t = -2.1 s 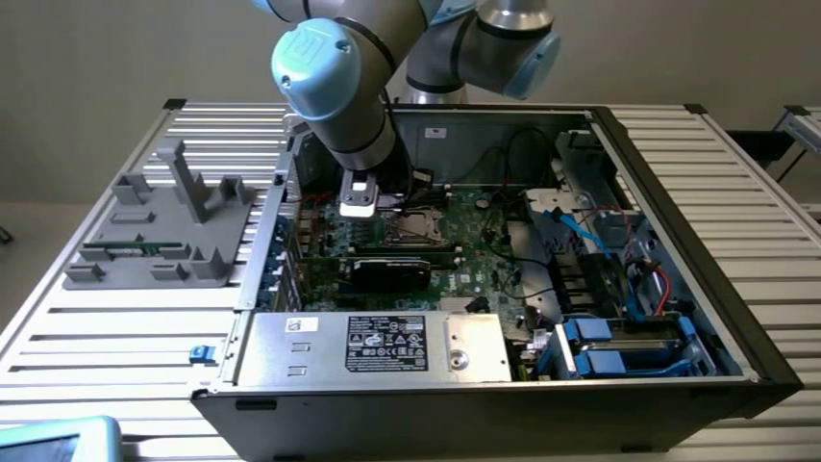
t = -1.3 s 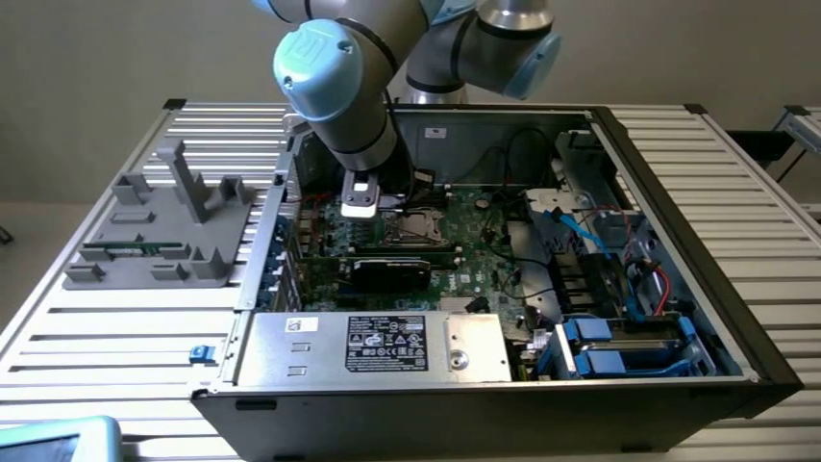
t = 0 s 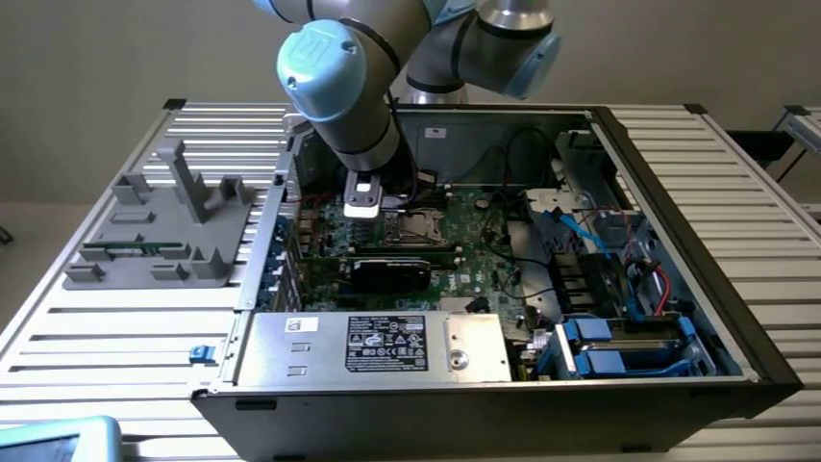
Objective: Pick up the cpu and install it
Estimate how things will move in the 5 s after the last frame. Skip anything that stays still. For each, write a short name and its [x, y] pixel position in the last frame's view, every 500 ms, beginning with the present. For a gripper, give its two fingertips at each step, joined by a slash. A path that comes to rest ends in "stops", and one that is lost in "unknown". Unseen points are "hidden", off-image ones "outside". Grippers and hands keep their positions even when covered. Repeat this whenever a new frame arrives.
gripper: [405, 205]/[406, 205] [407, 205]/[408, 205] [409, 205]/[411, 205] [412, 205]/[413, 205] [415, 205]/[416, 205] [417, 205]/[418, 205] stops

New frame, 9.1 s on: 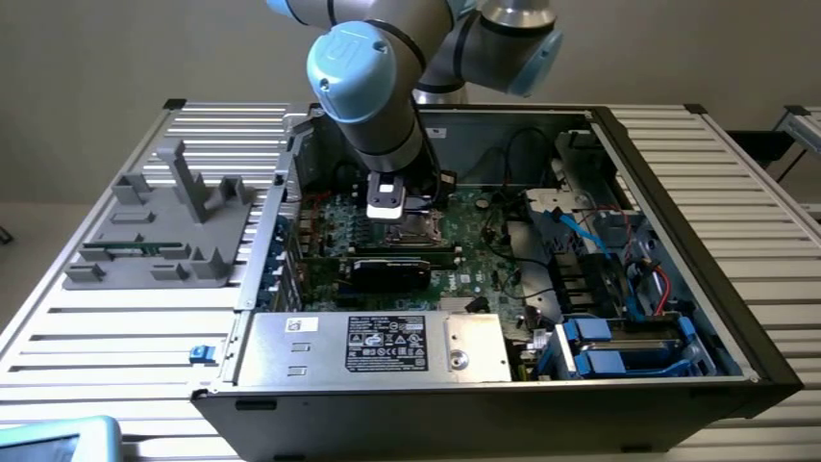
gripper: [421, 205]/[422, 206] [421, 205]/[422, 206] [421, 205]/[422, 205] [421, 205]/[422, 205] [421, 204]/[422, 204] [422, 200]/[423, 200] [422, 192]/[423, 192] [420, 187]/[421, 188] [417, 190]/[418, 190] [414, 193]/[415, 193] [412, 194]/[413, 194]

